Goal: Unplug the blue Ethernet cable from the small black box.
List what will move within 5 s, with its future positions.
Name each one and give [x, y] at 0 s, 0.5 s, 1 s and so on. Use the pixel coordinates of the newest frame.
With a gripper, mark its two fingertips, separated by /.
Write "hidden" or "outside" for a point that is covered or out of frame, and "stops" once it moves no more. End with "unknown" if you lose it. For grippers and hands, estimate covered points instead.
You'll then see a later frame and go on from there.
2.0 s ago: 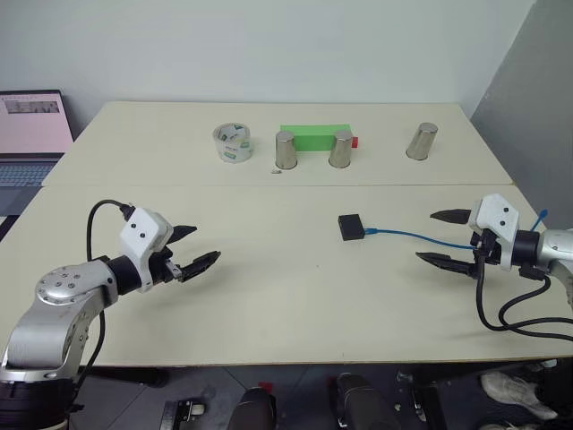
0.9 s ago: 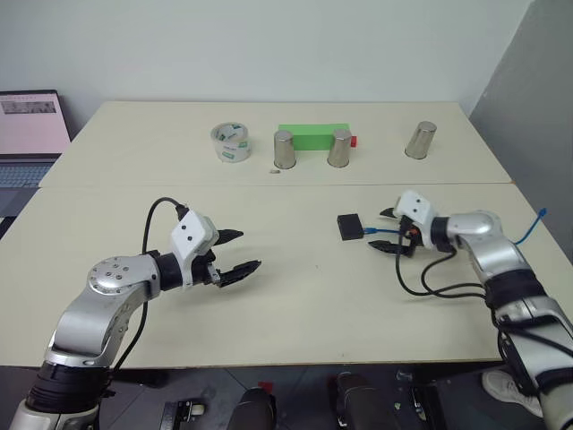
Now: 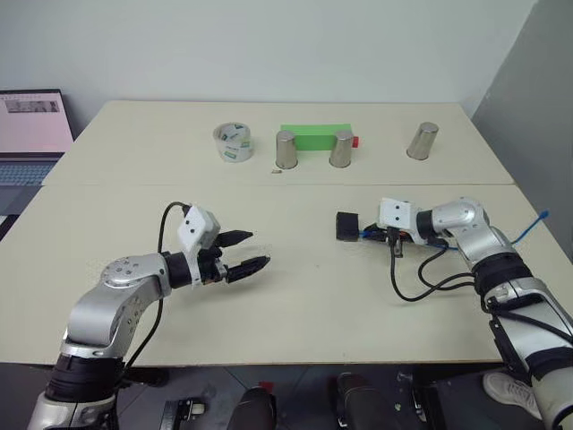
small black box: [347, 227] [294, 226] [289, 226] [290, 228] [299, 240] [298, 250] [297, 253] [298, 254] [297, 266] [296, 271] [293, 271]
blue Ethernet cable: [459, 247] [406, 234] [403, 233] [403, 235] [406, 246] [405, 254] [404, 254] [402, 255] [403, 264] [402, 267] [400, 268]
left gripper: [253, 234]/[270, 258] [281, 228]/[296, 238] [289, 226]/[296, 233] [290, 227]/[296, 234] [301, 236]/[301, 247] [300, 246]/[299, 256] [299, 249]/[298, 259] [300, 249]/[299, 260] [299, 263]/[298, 275] [297, 267]/[296, 281] [294, 266]/[295, 280]
right gripper: [364, 230]/[362, 236] [312, 222]/[314, 229] [309, 224]/[310, 231] [309, 226]/[310, 237] [319, 242]/[317, 264] [317, 255]/[315, 276] [315, 253]/[312, 272] [314, 258]/[312, 268] [316, 271]/[314, 279] [317, 273]/[316, 281] [324, 269]/[323, 288]

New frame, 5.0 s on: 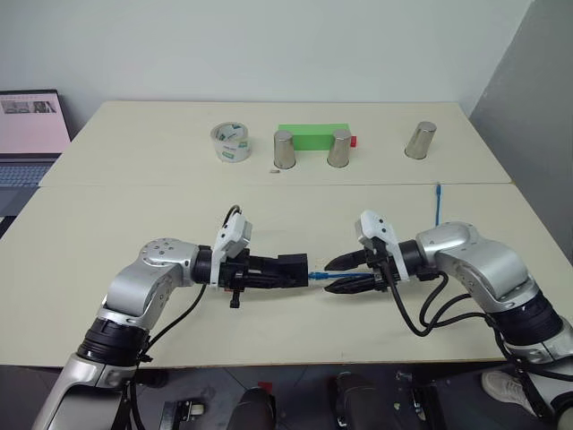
small black box: [293, 271] [294, 272] [294, 272] [294, 272] [294, 272] [294, 273] [288, 272] [273, 270] [248, 220] [205, 198] [204, 199]
blue Ethernet cable: [400, 268] [400, 271] [400, 271] [400, 271] [400, 272] [400, 274] [412, 270] [443, 258] stops
left gripper: [294, 266]/[295, 280] [295, 268]/[295, 282] [295, 268]/[295, 282] [295, 268]/[295, 282] [295, 268]/[295, 282] [295, 268]/[295, 283] [288, 267]/[290, 282] [272, 264]/[275, 278] [245, 218]/[253, 228] [201, 193]/[213, 200] [183, 212]/[206, 224]
right gripper: [324, 269]/[323, 288] [315, 270]/[313, 288] [312, 271]/[311, 282] [312, 269]/[311, 284] [312, 269]/[310, 288] [312, 273]/[310, 285] [326, 255]/[324, 262] [362, 204]/[360, 209] [362, 192]/[345, 215] [321, 209]/[310, 239] [346, 217]/[333, 245]

